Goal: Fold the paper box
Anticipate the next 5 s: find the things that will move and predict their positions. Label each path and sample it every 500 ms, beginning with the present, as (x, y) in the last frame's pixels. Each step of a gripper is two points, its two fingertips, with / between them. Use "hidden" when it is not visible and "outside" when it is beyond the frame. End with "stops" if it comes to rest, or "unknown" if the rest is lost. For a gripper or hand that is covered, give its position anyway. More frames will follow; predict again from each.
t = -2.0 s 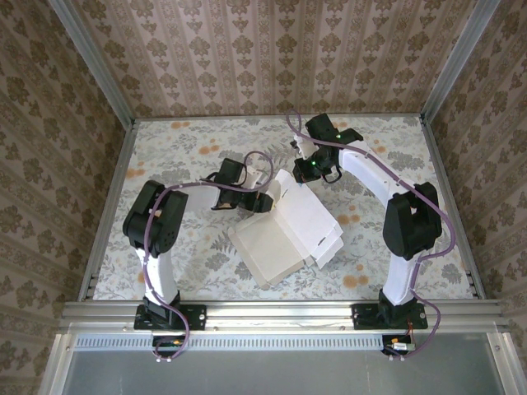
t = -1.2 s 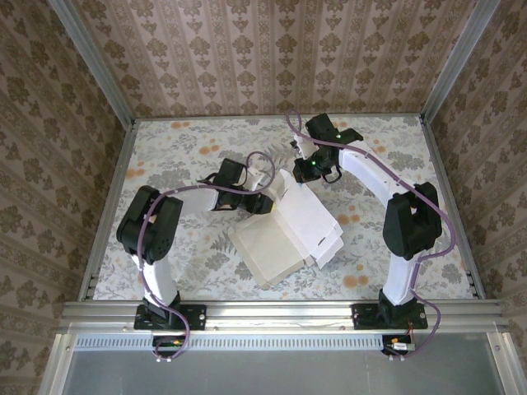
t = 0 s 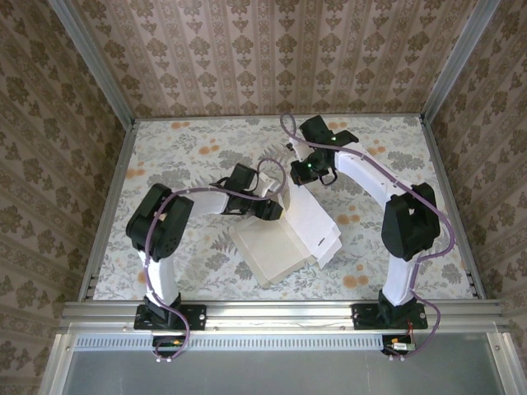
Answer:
white and blue paper box: (287, 232) (287, 233) (288, 233) (289, 233) (291, 232) (289, 229) (278, 214) (281, 218) (284, 222) stops
robot's left gripper: (276, 211)/(282, 214) (259, 192)/(266, 196) (262, 180)/(268, 185) (268, 177)/(270, 180) (270, 183)/(270, 183) (259, 182)/(260, 183) (247, 176)/(247, 176) (243, 183)/(243, 184) (247, 190)/(247, 190) (247, 191)/(247, 191) (253, 196)/(253, 196)
robot's right gripper: (294, 180)/(296, 180) (291, 183)/(292, 182) (288, 181)/(289, 180) (285, 179)/(286, 179) (281, 180)/(288, 175) (283, 181)/(298, 174) (290, 240)/(291, 240) (280, 243)/(280, 243) stops

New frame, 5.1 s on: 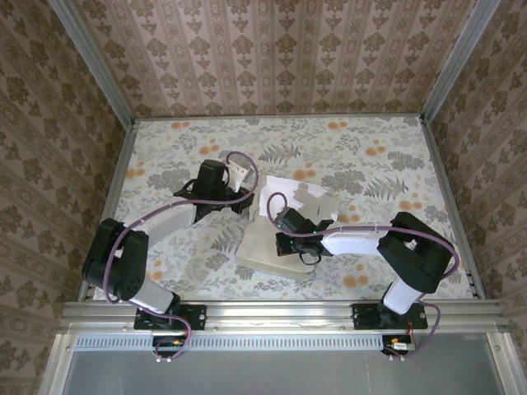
white and blue paper box: (285, 225) (284, 227) (283, 229) (282, 230) (282, 231) (283, 235) stops
robot's left gripper: (254, 197)/(254, 197) (253, 199)/(254, 199) (251, 204)/(251, 204) (250, 205)/(251, 205) stops
robot's right gripper: (281, 244)/(281, 243) (279, 244)/(279, 244) (277, 244)/(278, 244) (277, 244)/(278, 244) (277, 242)/(277, 242) (268, 220)/(268, 220) (276, 178)/(280, 177) (266, 185)/(270, 184) (260, 188)/(266, 187) stops

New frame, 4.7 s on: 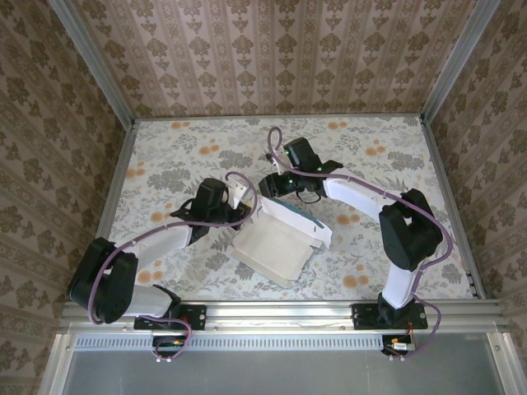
robot's left gripper: (249, 209)/(250, 209) (250, 209)/(250, 209) (250, 208)/(250, 208) (250, 208)/(250, 208) (250, 208)/(250, 208) (250, 208)/(250, 208) (250, 208)/(250, 208) (250, 209)/(250, 209) (242, 206)/(247, 209) (228, 211)/(234, 213) (244, 206)/(250, 209)
robot's right gripper: (260, 190)/(267, 187) (257, 187)/(265, 185) (253, 182)/(261, 181) (254, 180)/(261, 179) (253, 180)/(261, 180) (257, 181)/(265, 181) (255, 185)/(264, 185) (252, 189)/(261, 188) stops

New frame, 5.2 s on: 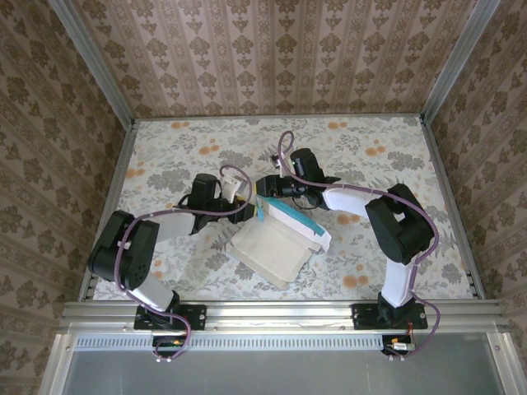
white and blue paper box: (279, 239) (281, 238) (280, 235) (277, 231) (273, 226) (269, 224) (267, 223) (268, 223) (273, 222) (276, 221) (278, 221)
robot's left gripper: (251, 204)/(257, 208) (259, 203)/(265, 208) (260, 199)/(264, 201) (263, 197)/(264, 198) (255, 193)/(256, 194) (235, 196)/(238, 197) (229, 200)/(235, 201) (253, 232)/(260, 235) (268, 242)/(273, 244) (271, 241)/(276, 243) (273, 240)/(278, 242)
robot's right gripper: (254, 188)/(261, 188) (255, 187)/(262, 187) (257, 186)/(263, 186) (262, 183)/(269, 184) (276, 177)/(285, 178) (309, 182)/(322, 181) (307, 196)/(320, 196) (300, 189)/(312, 193) (294, 188)/(305, 192) (299, 189)/(307, 193) (320, 192)/(332, 195)

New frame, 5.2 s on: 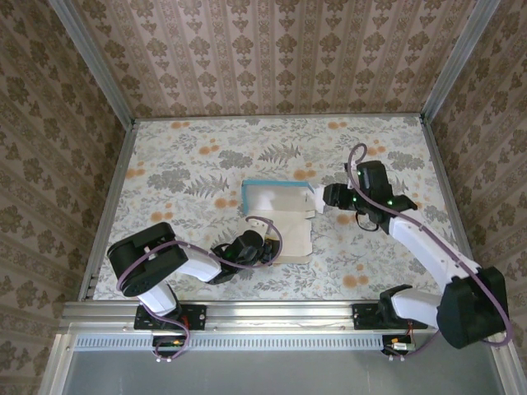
robot's right gripper: (326, 193)/(338, 195) (318, 191)/(330, 190) (321, 202)/(333, 204) (314, 220)/(326, 224) (304, 218)/(319, 224) (300, 214)/(316, 221) (301, 211)/(315, 219) (295, 209)/(308, 214) (292, 208)/(304, 212) (309, 202)/(323, 202) (316, 178)/(329, 178)

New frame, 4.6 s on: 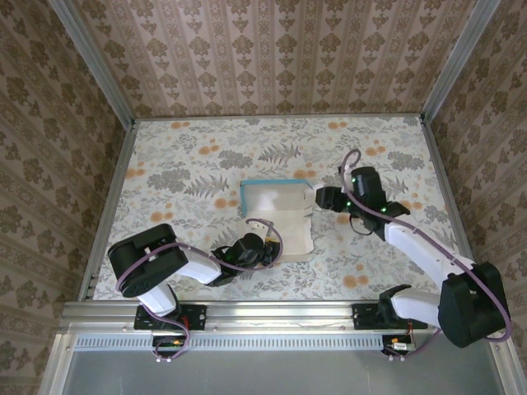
white and blue paper box: (279, 220) (279, 220) (279, 219) (279, 220) (279, 222) (277, 226) (271, 233) (268, 238) stops
robot's left gripper: (273, 242)/(280, 244) (274, 242)/(280, 244) (274, 242)/(281, 244) (278, 241)/(284, 243) (278, 241)/(284, 243) (281, 224)/(288, 227) (241, 192)/(251, 195) (249, 190)/(258, 191) (256, 183)/(265, 184) (257, 186)/(266, 186) (258, 186)/(268, 188)
robot's right gripper: (317, 195)/(330, 196) (315, 180)/(328, 180) (315, 186)/(320, 186) (308, 191)/(310, 191) (306, 200)/(308, 199) (302, 198)/(304, 197) (285, 194)/(286, 194) (274, 200)/(276, 199) stops

